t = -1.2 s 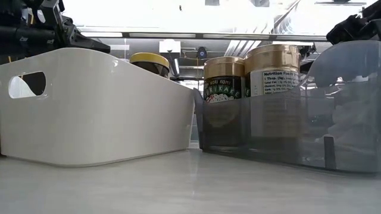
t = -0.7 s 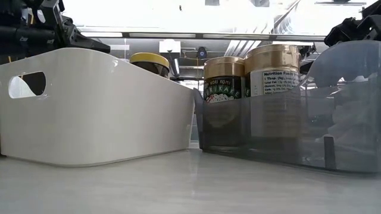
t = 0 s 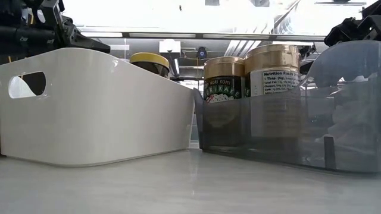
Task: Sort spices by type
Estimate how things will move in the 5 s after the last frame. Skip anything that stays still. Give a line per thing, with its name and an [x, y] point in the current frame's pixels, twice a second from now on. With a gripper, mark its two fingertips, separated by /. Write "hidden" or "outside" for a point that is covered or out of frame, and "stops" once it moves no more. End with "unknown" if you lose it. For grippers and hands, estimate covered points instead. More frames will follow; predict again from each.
robot's left gripper: [110, 49]/[110, 49] [110, 49]/[110, 49] [110, 49]/[110, 49] [110, 49]/[110, 49] [104, 41]/[103, 41] [98, 28]/[98, 28] [98, 29]/[98, 29] [99, 50]/[99, 50] [88, 45]/[88, 45] stops

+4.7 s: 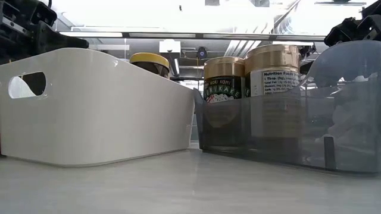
robot's right gripper: [300, 72]/[300, 72] [300, 72]/[300, 72] [300, 72]/[300, 72] [299, 56]/[299, 56] [301, 52]/[301, 52] [301, 56]/[300, 56] stops

